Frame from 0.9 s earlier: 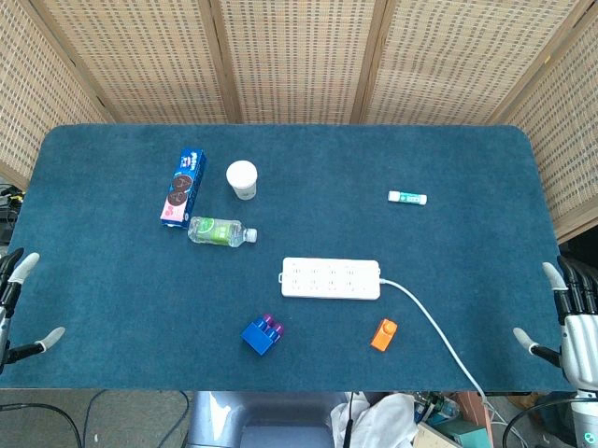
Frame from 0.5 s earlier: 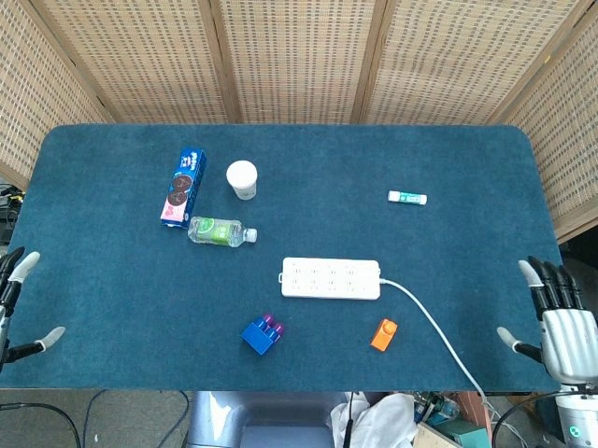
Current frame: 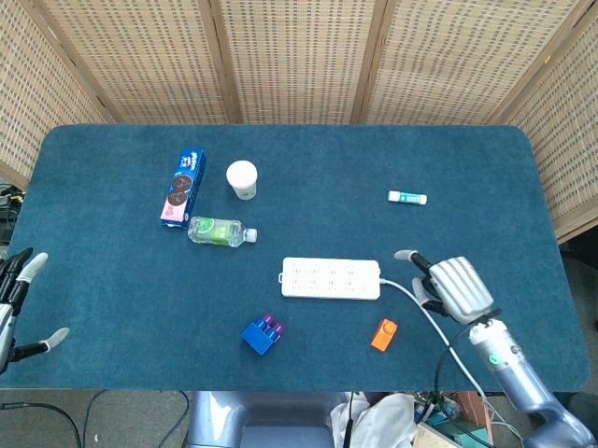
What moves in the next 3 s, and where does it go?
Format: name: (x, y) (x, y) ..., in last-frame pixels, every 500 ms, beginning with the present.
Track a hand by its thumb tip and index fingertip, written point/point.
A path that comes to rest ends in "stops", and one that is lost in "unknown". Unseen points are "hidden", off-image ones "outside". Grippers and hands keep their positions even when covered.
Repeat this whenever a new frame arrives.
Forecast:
right robot hand: (415, 280)/(396, 255) (382, 282)/(365, 270) (376, 286)/(362, 277) (376, 285)/(362, 277) (375, 285)/(363, 277) (374, 280)/(360, 269) (416, 273)/(397, 250)

